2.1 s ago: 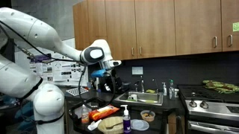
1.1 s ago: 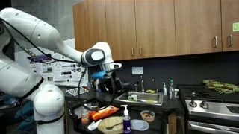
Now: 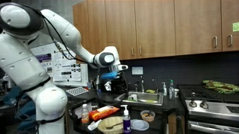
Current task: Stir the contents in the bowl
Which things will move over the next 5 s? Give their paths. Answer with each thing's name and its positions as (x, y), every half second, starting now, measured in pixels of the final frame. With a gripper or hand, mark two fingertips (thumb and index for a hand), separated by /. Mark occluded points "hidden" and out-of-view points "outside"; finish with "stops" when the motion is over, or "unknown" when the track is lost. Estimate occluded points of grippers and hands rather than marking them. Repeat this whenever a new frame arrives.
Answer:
gripper: (126, 94)/(118, 93) (132, 93)/(123, 92) (137, 90)/(129, 89) (139, 90)/(131, 89) (139, 90)/(131, 89) (139, 90)/(131, 90) (141, 92)/(133, 92) (146, 96)/(138, 95) (151, 100)/(142, 99) (154, 105)/(145, 103) (154, 108)/(146, 106)

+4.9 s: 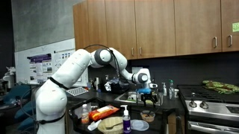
human hand: outside outside outside outside outside outside outside outside (3, 107)/(2, 109) (6, 109)/(5, 112) (8, 109)/(7, 111)
gripper: (154, 107)/(146, 106) (154, 109)/(146, 108) (153, 110)/(148, 109) (151, 110)/(151, 110) (151, 110)/(151, 110) (153, 109)/(148, 108) (156, 106)/(147, 105) (158, 109)/(149, 107) (156, 111)/(148, 109) (154, 112)/(151, 111) (154, 111)/(152, 111)

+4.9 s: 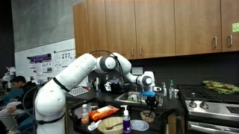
clear plastic bowl with food: (148, 116) (148, 116) (149, 116) (149, 115) (148, 115) (145, 116) (143, 117) stops
black spoon: (150, 113) (149, 112) (151, 112) (152, 112) (150, 112) (147, 112) (145, 114) (143, 114) (142, 112) (141, 111) (140, 110)
human hand: (9, 109)/(7, 111) (5, 109)/(4, 112) (7, 108)/(6, 111) (10, 106)/(8, 108) (13, 101)/(12, 102) (19, 96)/(18, 97) (25, 97)/(24, 98) outside (29, 87)/(28, 89) (28, 89)/(27, 90) (27, 89)/(25, 90)
gripper: (154, 111)/(152, 111) (153, 109)/(152, 109) (154, 108)/(153, 108) (156, 109)/(154, 109) (154, 111)/(152, 110) (151, 111)/(149, 111) (149, 113)/(147, 113) (147, 113)/(145, 112) (146, 111)/(144, 110) (146, 110)/(145, 109) (146, 109)/(144, 108)

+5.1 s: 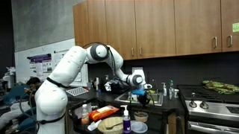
black spoon: (140, 110) (140, 109) (135, 107) (136, 107) (140, 109) (143, 111) (145, 113) stops
gripper: (146, 108)/(145, 108) (146, 107)/(144, 107) (140, 105)/(139, 105) (142, 106)/(140, 105) (145, 107)/(144, 106) (148, 109)/(146, 108) (150, 111)/(148, 111) (150, 110)/(147, 110) (150, 105)/(143, 104) (140, 99)/(133, 98) (127, 96)/(120, 95)

